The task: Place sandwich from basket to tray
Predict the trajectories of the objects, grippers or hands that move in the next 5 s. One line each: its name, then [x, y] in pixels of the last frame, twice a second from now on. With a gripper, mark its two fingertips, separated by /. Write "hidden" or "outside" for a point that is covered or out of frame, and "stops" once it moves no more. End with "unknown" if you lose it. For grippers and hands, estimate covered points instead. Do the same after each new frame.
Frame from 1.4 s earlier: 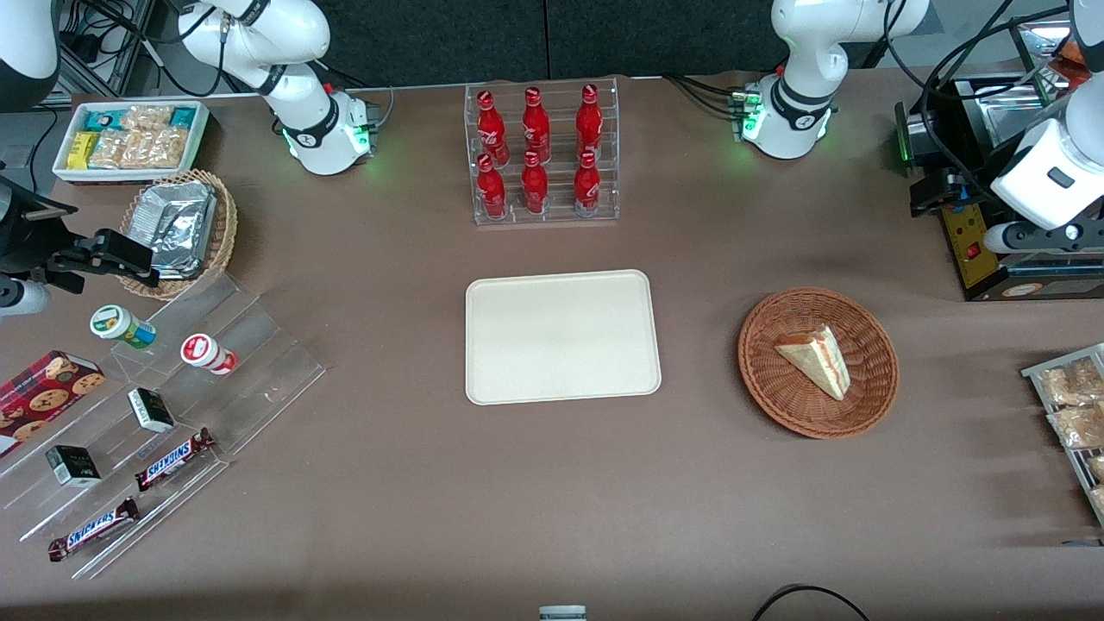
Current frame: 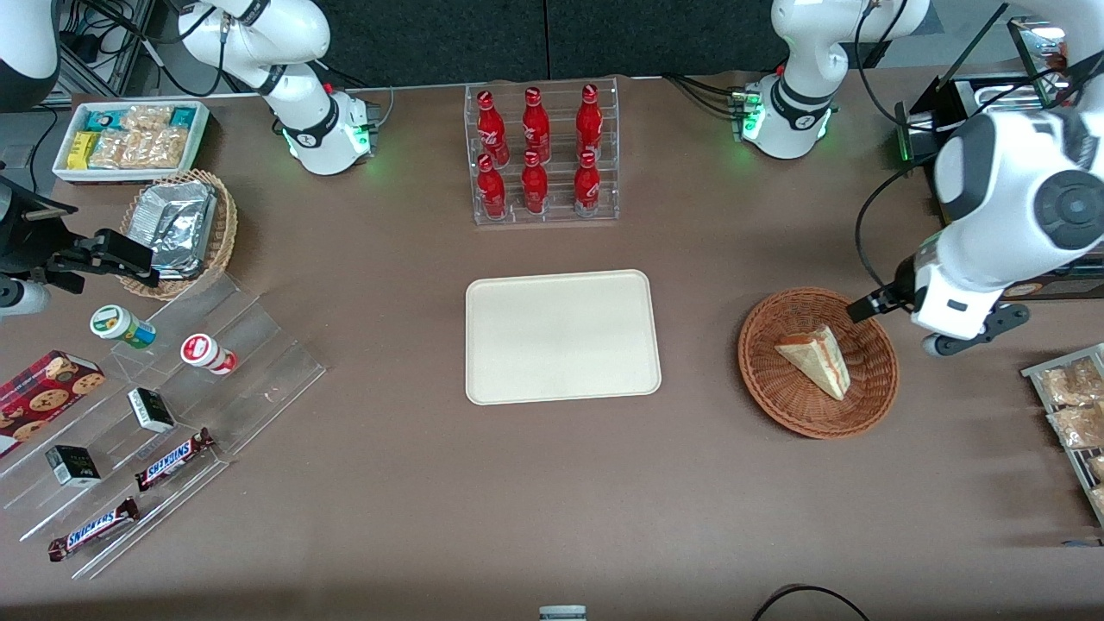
triangular sandwich: [818, 359] [818, 359] [818, 359] [819, 358] [824, 354] [827, 350] [739, 340] [653, 333] [588, 331] [561, 334] [558, 334]
right gripper: [919, 342]/[945, 331] [861, 352]/[887, 341] [822, 361]/[847, 349] [819, 363]/[841, 351] [825, 360]/[845, 349] [829, 357]/[848, 347] [732, 345]/[755, 339] [641, 337]/[666, 333] [576, 337]/[600, 334] [549, 342]/[574, 340] [545, 342]/[571, 340]

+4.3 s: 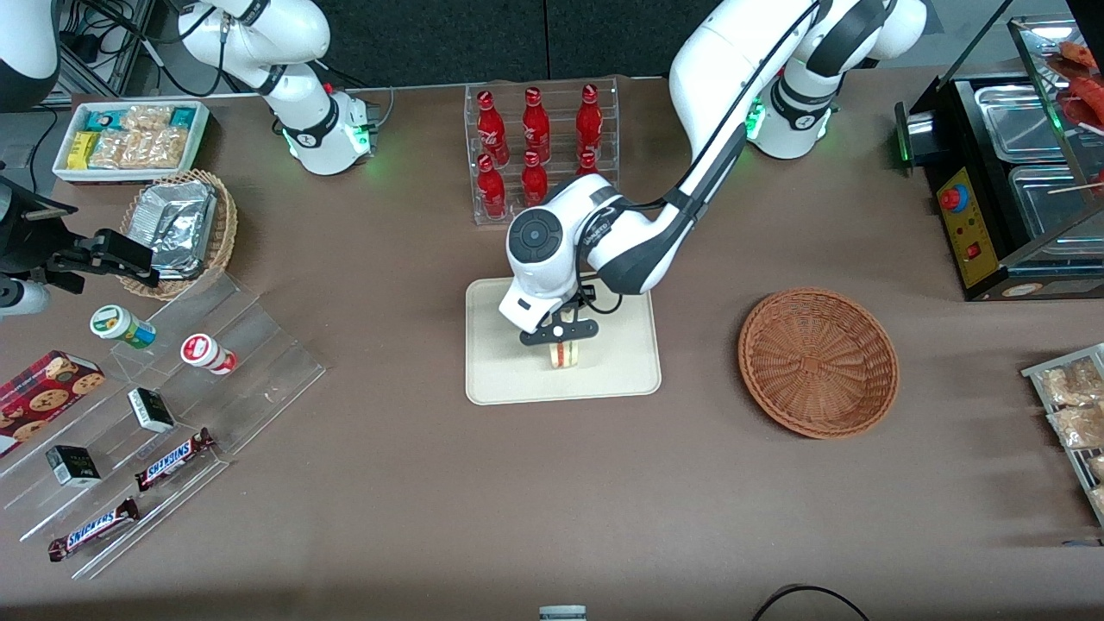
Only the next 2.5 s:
right gripper: [550, 342]/[574, 340] [547, 342]/[572, 340] [543, 342]/[570, 340] [613, 333]/[641, 330] [722, 320]/[751, 315] [832, 307]/[861, 300]

